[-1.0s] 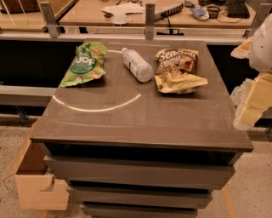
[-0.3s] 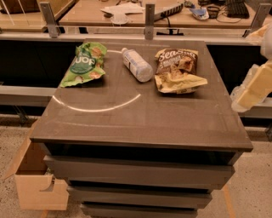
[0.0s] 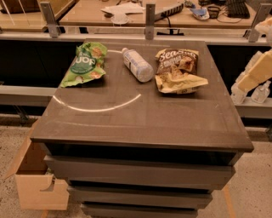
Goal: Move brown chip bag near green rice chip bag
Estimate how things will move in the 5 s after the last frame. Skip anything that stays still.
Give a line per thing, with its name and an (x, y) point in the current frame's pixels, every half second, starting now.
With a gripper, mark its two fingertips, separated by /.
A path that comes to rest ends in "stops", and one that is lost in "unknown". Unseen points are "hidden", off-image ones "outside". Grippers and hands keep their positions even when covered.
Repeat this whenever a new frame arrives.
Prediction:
brown chip bag: (178, 71) (178, 71) (178, 71) (178, 71) (178, 71) (178, 71) (178, 71) (176, 70) (176, 67) (181, 48) (168, 35)
robot gripper: (256, 28)/(235, 90) (254, 34)/(231, 87) (249, 46)/(227, 92) (240, 48)/(218, 92) (223, 54)/(198, 95) (210, 59)/(186, 96) (197, 70)/(180, 97) (190, 78)/(182, 90) (190, 75)/(187, 80) (195, 43)/(193, 47) (183, 21)/(181, 24)

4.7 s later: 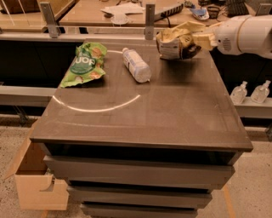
brown chip bag: (179, 41) (163, 32) (149, 28) (139, 20) (134, 16) (131, 15) (125, 20) (120, 27) (120, 35) (120, 42) (128, 49)
clear plastic bottle: (136, 66) (137, 66) (133, 67) (128, 67) (128, 67) (130, 67) (131, 67) (132, 68) (130, 69) (129, 70) (133, 73)
robot gripper: (194, 34)/(193, 38) (177, 14)/(175, 17) (163, 1)/(161, 5) (154, 0)/(152, 1) outside outside outside (132, 2)/(130, 4) (130, 14)/(129, 17) (132, 26)/(129, 31) (139, 24)/(133, 46)

